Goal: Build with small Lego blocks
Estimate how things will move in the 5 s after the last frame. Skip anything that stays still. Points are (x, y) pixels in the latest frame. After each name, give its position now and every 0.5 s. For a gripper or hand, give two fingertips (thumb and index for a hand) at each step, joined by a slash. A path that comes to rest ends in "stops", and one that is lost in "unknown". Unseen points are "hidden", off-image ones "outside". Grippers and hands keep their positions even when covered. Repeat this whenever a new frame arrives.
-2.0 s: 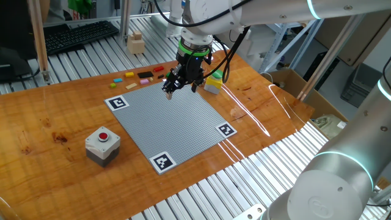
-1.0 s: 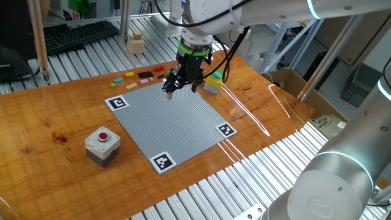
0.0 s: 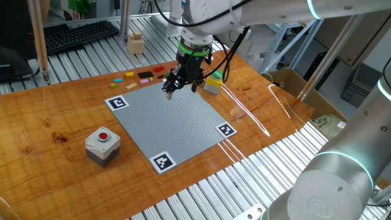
human hand: outside outside outside outside outside outside (48, 17)/(52, 13) (59, 22)/(65, 18) (70, 22)/(78, 18) (74, 21)/(82, 17) (73, 20)/(81, 16)
gripper: (168, 99)/(192, 92) (168, 99)/(191, 93) (172, 100)/(185, 97) (175, 101)/(176, 100) (172, 97)/(172, 97) (170, 91)/(170, 91) (168, 87)/(168, 87) (167, 87)/(167, 87) (166, 85)/(166, 85) stops

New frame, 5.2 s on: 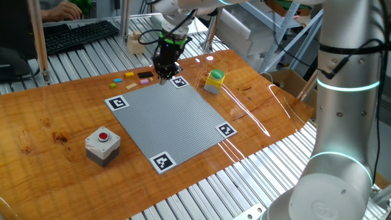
gripper: (162, 84)/(162, 84) (161, 85)/(161, 85) (161, 85)/(161, 85) (161, 85)/(161, 85) (161, 85)/(161, 85) (161, 85)/(161, 85) (157, 83)/(157, 83) (153, 80)/(153, 80) (151, 78)/(151, 78) (148, 74)/(149, 75) (145, 73)/(148, 76)

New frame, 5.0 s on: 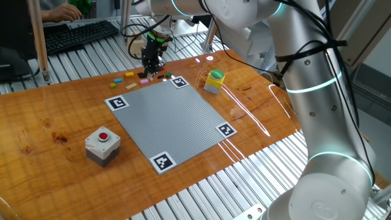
gripper: (145, 74)/(147, 77) (143, 75)/(146, 78) (142, 75)/(145, 78) (142, 76)/(144, 79) (142, 76)/(145, 80) (141, 78)/(146, 84) (142, 79)/(147, 85) (142, 78)/(147, 84) (143, 80)/(146, 83) stops

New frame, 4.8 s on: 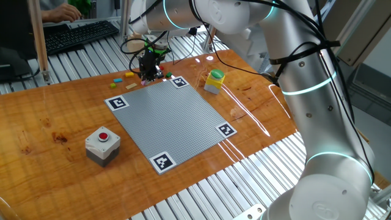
pink Lego brick: (144, 82) (142, 79) (143, 79) (144, 79) (146, 84) (148, 90) (152, 95) (156, 97) stops
gripper: (144, 81)/(145, 83) (142, 77)/(144, 79) (140, 75)/(143, 77) (142, 78)/(145, 79) (144, 85)/(147, 86) (146, 92)/(148, 91) (150, 95)/(152, 94) (154, 97)/(156, 96) stops

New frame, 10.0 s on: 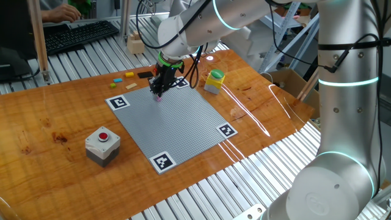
gripper: (153, 98)/(160, 96) (156, 97)/(156, 97) (157, 96)/(157, 96) (157, 97)/(157, 97) (157, 97)/(157, 97) (157, 96)/(158, 95) (154, 93)/(161, 93) (156, 85)/(160, 85) (158, 77)/(162, 78) (158, 70)/(162, 72) (158, 67)/(162, 70)

